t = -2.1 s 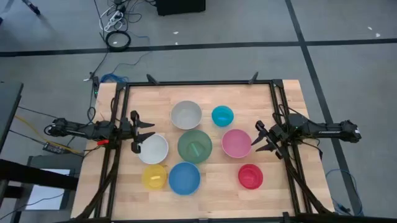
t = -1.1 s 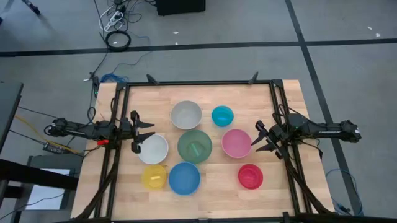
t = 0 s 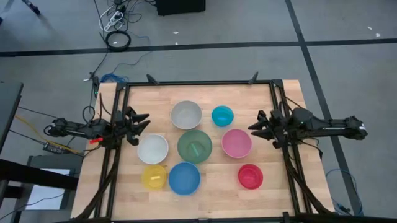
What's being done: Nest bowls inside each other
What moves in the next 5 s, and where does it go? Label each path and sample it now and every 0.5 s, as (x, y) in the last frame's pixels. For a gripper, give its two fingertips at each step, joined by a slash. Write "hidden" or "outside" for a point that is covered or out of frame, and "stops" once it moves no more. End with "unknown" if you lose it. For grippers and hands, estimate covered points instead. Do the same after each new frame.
robot's left gripper: (149, 116)/(150, 121) (148, 116)/(148, 121) (151, 115)/(152, 120) (150, 105)/(154, 110) stops
robot's right gripper: (251, 133)/(248, 128) (251, 134)/(248, 129) (249, 127)/(246, 121) (224, 108)/(226, 104) (206, 101)/(210, 96) (200, 101)/(205, 96) (197, 108)/(202, 104) (196, 109)/(199, 106) (197, 105)/(197, 104) (196, 106)/(197, 105) (195, 101)/(195, 101)

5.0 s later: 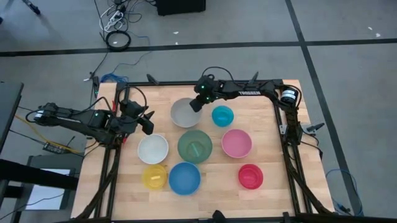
grey bowl: (186, 113) (184, 113) (195, 135) (196, 145) stops
light pink bowl: (236, 143) (236, 143) (236, 143) (236, 143) (236, 143) (236, 143) (236, 143) (236, 143) (226, 141) (213, 143) (201, 145)
robot's left gripper: (149, 107)/(154, 112) (148, 106)/(154, 110) (148, 106)/(154, 110) (148, 106)/(154, 110) (149, 111)/(154, 116) (150, 118)/(154, 123) (150, 118)/(155, 123) (150, 116)/(155, 121) stops
robot's right gripper: (195, 101)/(195, 101) (190, 96)/(190, 96) (202, 121)/(202, 121) (201, 129)/(202, 126) (211, 130)/(214, 124) (231, 144)/(234, 138) (226, 156)/(229, 150) (227, 157)/(229, 153) (222, 155)/(222, 155) (201, 155)/(201, 155) (200, 161)/(200, 155)

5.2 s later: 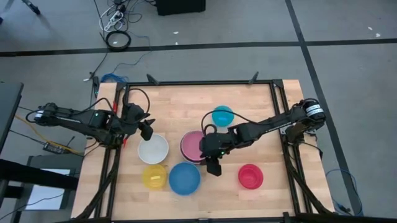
large blue bowl: (184, 178) (184, 178) (184, 178) (185, 178) (189, 167) (193, 156) (197, 144) stops
robot's left gripper: (150, 115)/(155, 120) (156, 132)/(159, 137) (163, 145)/(165, 151) (166, 151)/(168, 157) (168, 151)/(170, 157) (176, 152)/(176, 159) (171, 141)/(172, 147) (162, 131)/(165, 137) stops
robot's right gripper: (200, 164)/(200, 158) (205, 173)/(207, 168) (198, 183)/(202, 178) (195, 178)/(199, 174) (198, 175)/(198, 175) (206, 134)/(206, 134) (204, 133)/(207, 129) (203, 125)/(205, 121) (203, 128)/(205, 124) (187, 130)/(189, 126) (185, 137)/(187, 133)

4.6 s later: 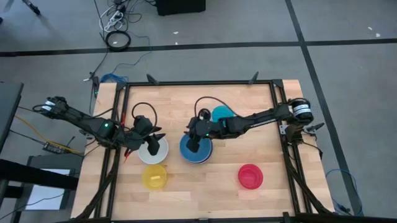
white bowl: (153, 149) (153, 149) (153, 149) (153, 149) (153, 149) (156, 147) (162, 141) (176, 136) (192, 143) (196, 146) (196, 146)
robot's left gripper: (162, 129)/(165, 134) (161, 129)/(165, 134) (147, 131)/(152, 134) (138, 135)/(144, 138) (139, 138)/(145, 141) (145, 141)/(147, 142) (149, 134)/(149, 134) (169, 126)/(170, 126) (183, 131)/(183, 131) (180, 127)/(184, 131) (181, 104)/(185, 109)
robot's right gripper: (185, 132)/(187, 128) (185, 136)/(187, 132) (211, 123)/(214, 118) (210, 129)/(213, 124) (209, 131)/(211, 127) (209, 131)/(211, 127) (210, 131)/(212, 126) (215, 129)/(218, 124) (221, 131)/(223, 127) (224, 131)/(226, 126) (203, 126)/(205, 122)

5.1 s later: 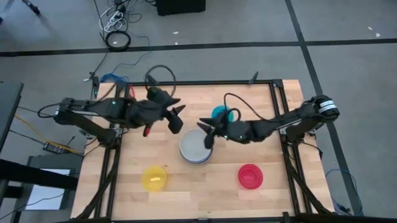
small teal bowl: (222, 116) (222, 116) (222, 116) (222, 116) (222, 116) (222, 116) (222, 116) hidden hidden (196, 147) (196, 147)
robot's left gripper: (180, 100)/(185, 105) (179, 98)/(184, 103) (175, 99)/(180, 105) (167, 105)/(172, 110) (156, 112)/(160, 118) (154, 116)/(159, 120) stops
robot's right gripper: (198, 123)/(200, 120) (188, 126)/(190, 124) (187, 124)/(189, 122) (204, 113)/(206, 110) (221, 119)/(224, 115) (219, 127)/(222, 122) (219, 128)/(220, 127) (219, 126)/(219, 126) (197, 151)/(197, 151) (199, 157)/(199, 151) (244, 145)/(246, 140)

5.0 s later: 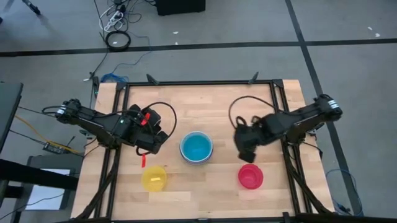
grey bowl: (196, 149) (196, 149) (196, 149) (196, 149) (196, 149) (192, 146) (190, 144) (188, 142) stops
translucent green bowl: (196, 149) (196, 149) (196, 149) (196, 149) (196, 149) (192, 147) (190, 144) (188, 142) stops
light pink bowl: (196, 148) (196, 148) (196, 148) (196, 148) (196, 148) (192, 146) (190, 144) (188, 142) stops
large blue bowl: (196, 147) (196, 147) (196, 147) (196, 147) (196, 147) (192, 145) (190, 143) (188, 141) stops
white bowl: (196, 147) (196, 147) (196, 147) (196, 147) (196, 147) (192, 145) (190, 143) (189, 140) stops
small teal bowl: (196, 147) (196, 147) (196, 147) (196, 147) (196, 147) (191, 145) (189, 143) (189, 140) stops
small red bowl: (251, 177) (251, 177) (250, 177) (249, 177) (237, 169) (208, 154) (197, 146) (192, 139) stops
robot's right gripper: (244, 145)/(246, 140) (251, 164)/(253, 159) (249, 169)/(250, 164) (247, 169)/(248, 166) (238, 160)/(238, 160) (204, 140)/(204, 140) (196, 137)/(196, 135) (191, 131)/(192, 128) (200, 143)/(201, 140) (198, 146)/(198, 143) (185, 131)/(185, 128)

